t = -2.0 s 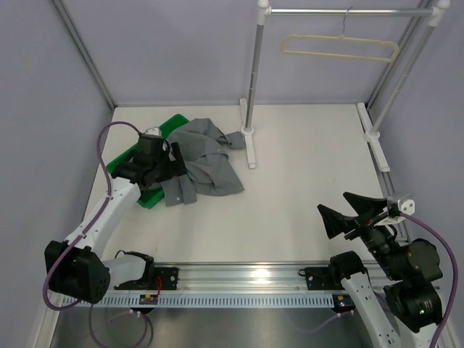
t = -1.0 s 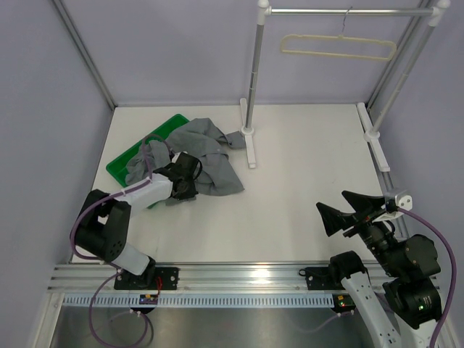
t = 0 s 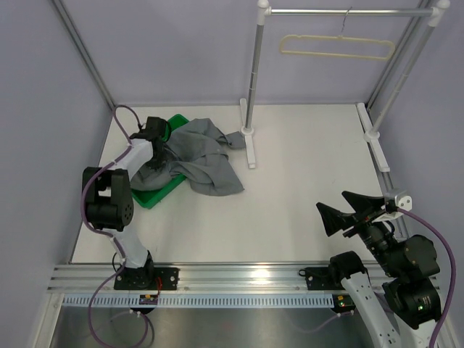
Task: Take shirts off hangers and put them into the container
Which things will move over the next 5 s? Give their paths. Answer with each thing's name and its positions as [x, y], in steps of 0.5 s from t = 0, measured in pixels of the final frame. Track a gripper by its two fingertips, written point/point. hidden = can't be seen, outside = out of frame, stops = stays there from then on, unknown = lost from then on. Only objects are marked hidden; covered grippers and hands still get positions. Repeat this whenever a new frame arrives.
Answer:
grey shirt: [189, 157] [189, 157] [188, 157] [187, 156] [184, 153] [182, 151] stops
robot's left gripper: [157, 167]/[157, 167] [149, 165]/[169, 159] [190, 165]/[215, 162] [213, 183]/[236, 179] [215, 171]/[215, 171] [149, 136]/[151, 136] [146, 165]/[150, 165] [131, 164]/[154, 162] [167, 128]/[193, 132] [205, 130]/[225, 142] [214, 133]/[231, 146]
robot's right gripper: [319, 202]/[343, 191] [320, 202]/[345, 191] [320, 202]/[344, 191] [320, 203]/[344, 192] [320, 204]/[344, 193] [320, 204]/[344, 193] [320, 204]/[343, 193] [320, 204]/[343, 193] [318, 204]/[342, 193] [313, 206]/[336, 194] [311, 204]/[333, 193]

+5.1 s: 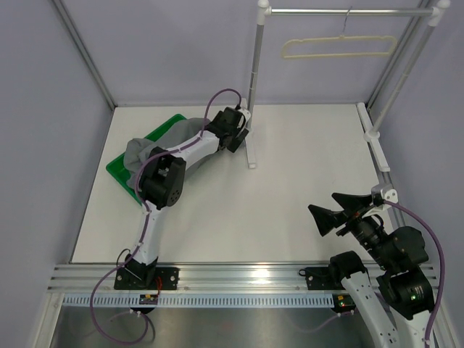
grey shirt: [178, 150] [176, 151] [172, 149] [161, 161] [164, 160] [165, 159] [165, 159] [163, 158] [164, 155] [165, 153] [166, 152]
robot's left gripper: [214, 133]/[230, 144] [219, 138]/[219, 138] [201, 115]/[201, 115] [164, 148]/[164, 148] [168, 150]/[169, 150] [158, 143]/[172, 143] [170, 149]/[182, 147] [180, 165]/[185, 164] [176, 164]/[183, 162] [163, 148]/[183, 144] [115, 150]/[146, 144]
robot's right gripper: [310, 204]/[332, 193] [310, 204]/[332, 193] [310, 204]/[332, 193] [312, 206]/[334, 194] [313, 207]/[335, 195] [313, 208]/[335, 195] [313, 208]/[335, 195] [313, 208]/[335, 195] [313, 208]/[335, 195] [313, 208]/[335, 196] [322, 201]/[347, 190]

